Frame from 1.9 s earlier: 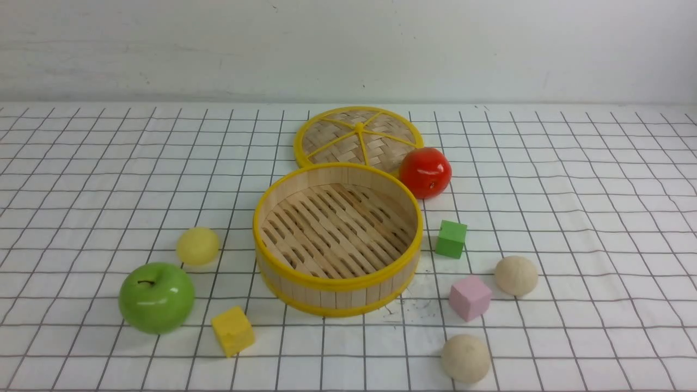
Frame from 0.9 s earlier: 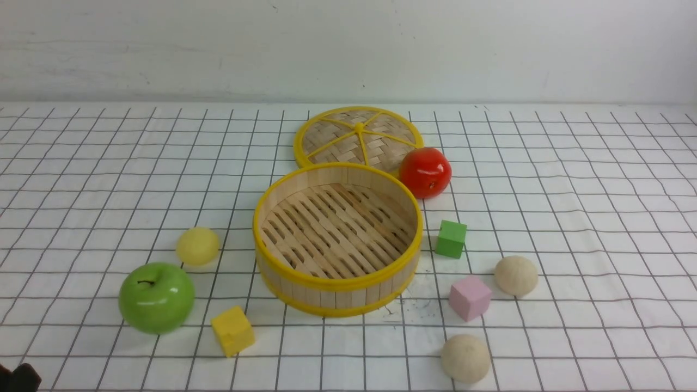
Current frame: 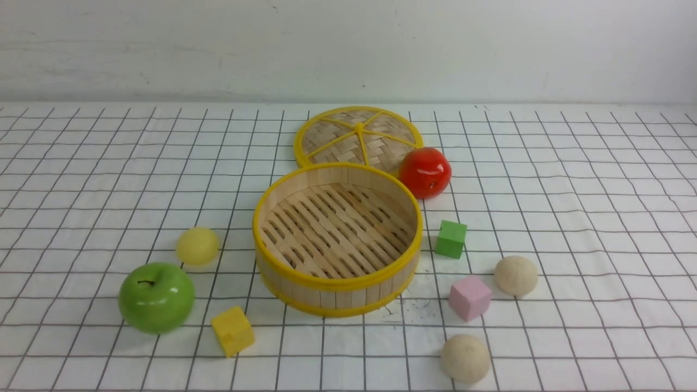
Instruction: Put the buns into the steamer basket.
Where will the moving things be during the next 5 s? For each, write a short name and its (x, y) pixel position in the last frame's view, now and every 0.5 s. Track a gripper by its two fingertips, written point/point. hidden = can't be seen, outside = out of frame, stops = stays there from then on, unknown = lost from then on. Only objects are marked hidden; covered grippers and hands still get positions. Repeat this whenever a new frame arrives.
yellow bun: (198, 247) (198, 247) (198, 247) (198, 247) (199, 248) (215, 214) (249, 186) (292, 213) (289, 226) stops
robot's left gripper: outside (76, 236)/(104, 233) (162, 201)/(185, 198) (180, 211)/(200, 211) (185, 237)/(205, 237) (197, 234)/(197, 234) (249, 168)/(249, 168) (293, 206)/(295, 206) (278, 215)/(295, 214) (202, 118)/(228, 118) outside

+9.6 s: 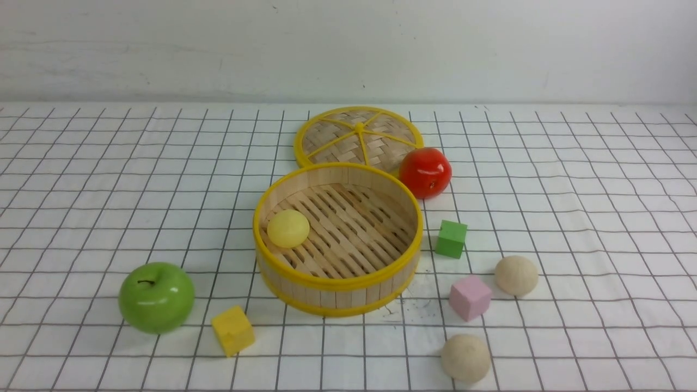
white bun: (516, 275) (516, 275) (516, 275) (516, 275) (511, 259) (505, 238) (484, 221) (402, 220) (368, 218) stops
robot's right gripper: outside outside (678, 258)/outside (531, 257)/(552, 255) (510, 266)/(530, 266) (520, 268)/(523, 268) (480, 193)/(482, 193) (375, 191)/(378, 191) (363, 195)/(394, 197) (437, 314)/(478, 305) (462, 318)/(487, 312)

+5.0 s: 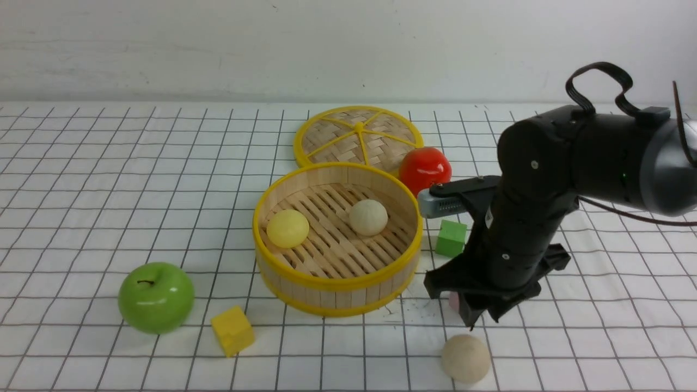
white bun: (465, 358) (465, 358) (465, 362) (464, 357) (429, 321) (395, 285) (360, 249) stops
robot's right gripper: (462, 318)/(487, 312) (456, 333)/(482, 329) (459, 357)/(490, 352) (465, 351)/(468, 350) (386, 190)/(389, 190) (356, 247)/(367, 248) (375, 230)/(415, 227) (528, 159)/(553, 155) (631, 268)/(631, 268) outside outside

